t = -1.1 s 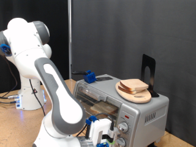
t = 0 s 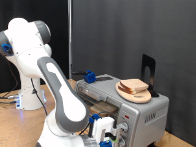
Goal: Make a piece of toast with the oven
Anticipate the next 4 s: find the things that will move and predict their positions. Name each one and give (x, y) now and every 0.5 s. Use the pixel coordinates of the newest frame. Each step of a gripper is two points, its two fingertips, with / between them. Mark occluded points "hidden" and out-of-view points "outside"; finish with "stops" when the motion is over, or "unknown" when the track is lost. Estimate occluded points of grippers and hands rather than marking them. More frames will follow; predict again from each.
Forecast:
gripper: outside/(120, 138) (118, 144)/(119, 142) (118, 144)/(119, 142) (119, 144)/(119, 142) (119, 144)/(118, 141) (119, 144)/(118, 141) (119, 144)/(118, 142) (117, 146)/(116, 135) outside/(109, 128)

